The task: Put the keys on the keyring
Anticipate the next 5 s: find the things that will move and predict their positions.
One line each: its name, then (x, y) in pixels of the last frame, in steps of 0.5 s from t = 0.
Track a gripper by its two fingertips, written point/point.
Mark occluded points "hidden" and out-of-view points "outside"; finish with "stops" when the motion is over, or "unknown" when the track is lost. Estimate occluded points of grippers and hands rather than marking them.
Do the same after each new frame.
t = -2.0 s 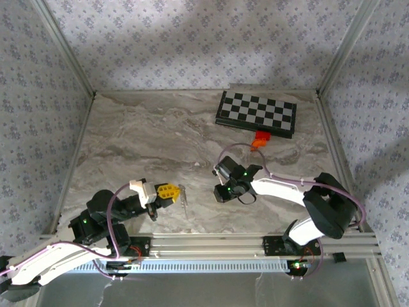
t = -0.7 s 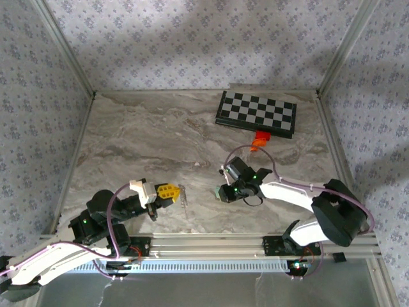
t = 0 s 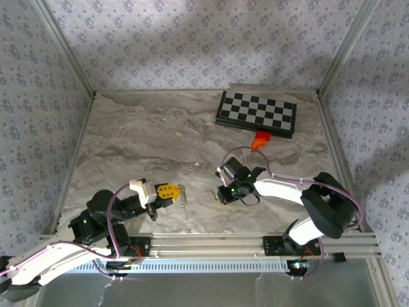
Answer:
metal keyring holder: (183, 196) (183, 197) (186, 198) (193, 201) (197, 200) (198, 200) (191, 195) (190, 194) (192, 194) stops
key with green tag: (219, 194) (218, 196) (217, 194) (208, 194) (205, 196) (204, 195) (220, 191) (224, 194) hidden hidden (227, 207)
robot's left gripper: (180, 189)/(180, 189) (180, 189)/(180, 189) (185, 191)/(185, 191) (192, 193)/(192, 193) (196, 193)/(196, 193) (196, 193)/(196, 193) (188, 184)/(188, 185) (189, 184)/(189, 185) (192, 186)/(192, 186) stops
robot's right gripper: (220, 199)/(222, 198) (220, 198)/(220, 198) (217, 188)/(217, 187) (212, 190)/(212, 190) (208, 193)/(208, 193) (207, 192)/(207, 191) (223, 179)/(224, 179) (225, 190)/(226, 190) (222, 195)/(222, 194) (230, 207)/(230, 207) (235, 212)/(236, 212)

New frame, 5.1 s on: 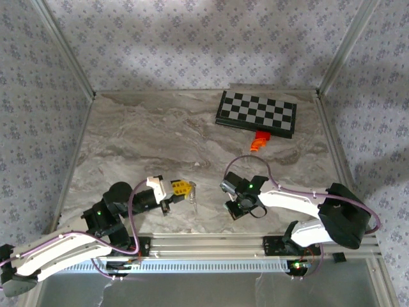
key with green tag: (228, 207) (228, 207) (228, 207) (228, 207) (228, 207) (228, 207) (228, 207) (228, 207) (228, 207) (227, 207) (213, 201)
robot's right gripper: (235, 212)/(235, 212) (232, 210)/(239, 207) (233, 210)/(239, 209) (232, 211)/(236, 209) (233, 210)/(236, 209) (234, 210)/(235, 209) (233, 210)/(235, 210) (233, 211)/(236, 210) (233, 211)/(235, 211) (232, 209)/(232, 209) (214, 192)/(214, 191)

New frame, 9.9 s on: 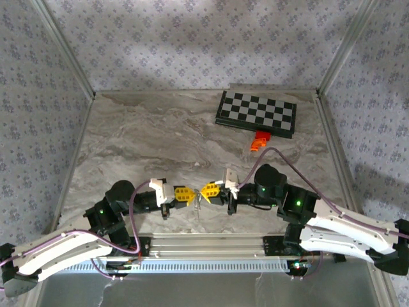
metal keyring holder: (197, 200) (197, 200) (197, 201) (197, 201) (197, 200) (197, 200) (197, 198) (197, 199) (196, 199) (192, 193) (186, 185)
key with green tag: (200, 198) (200, 197) (200, 197) (201, 197) (201, 197) (199, 198) (203, 193) (201, 203) (199, 213) (204, 201) (214, 188)
robot's left gripper: (195, 194)/(195, 194) (195, 193)/(195, 193) (195, 193)/(195, 193) (195, 193)/(195, 193) (195, 192)/(195, 193) (195, 192)/(195, 193) (194, 191)/(194, 192) (193, 191)/(193, 191) (192, 191)/(192, 191) (191, 188)/(191, 188) (184, 177)/(184, 177)
robot's right gripper: (202, 193)/(202, 192) (202, 191)/(202, 191) (202, 192)/(202, 191) (201, 193)/(201, 192) (202, 193)/(202, 192) (201, 194)/(201, 193) (204, 189)/(204, 188) (199, 200)/(199, 200) (199, 210)/(199, 209) (202, 194)/(202, 194) (217, 183)/(218, 183)

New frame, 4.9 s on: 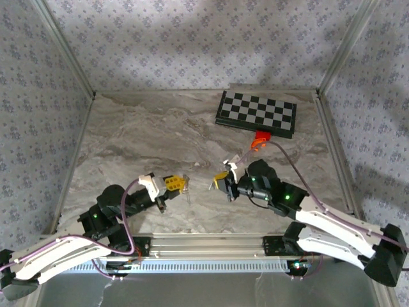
key with green tag: (212, 185) (222, 196) (220, 200) (222, 200) (221, 200) (221, 200) (221, 200) (221, 200) (221, 200) (213, 192) (206, 187)
robot's left gripper: (185, 180)/(185, 180) (178, 170)/(178, 171) (182, 173)/(182, 173) (184, 172)/(184, 172) (183, 173)/(183, 173) (184, 175)/(184, 175) stops
robot's right gripper: (214, 179)/(215, 179) (223, 192)/(223, 192) (225, 198)/(226, 198) (229, 202)/(233, 200) (226, 198)/(235, 194) (226, 201)/(231, 198) (226, 200)/(229, 199) (226, 202)/(229, 201) (227, 202)/(227, 202) (220, 194)/(221, 193) (207, 182)/(207, 182)

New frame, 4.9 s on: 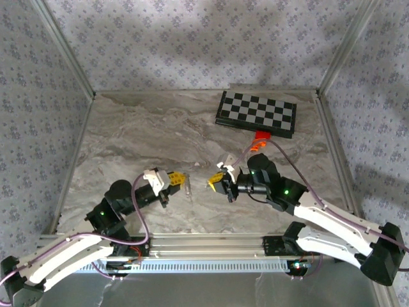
key with green tag: (207, 185) (202, 193) (201, 203) (201, 208) (204, 211) (207, 214) (206, 211) (200, 198) (199, 186) (199, 184) (196, 186)
robot's right gripper: (209, 182)/(209, 182) (205, 188)/(205, 187) (204, 199)/(204, 198) (204, 204)/(204, 203) (211, 207)/(210, 206) (213, 210)/(212, 210) (212, 210)/(211, 210) (202, 190)/(202, 189) (201, 180)/(201, 180) (201, 177)/(201, 177) (198, 183)/(198, 183)

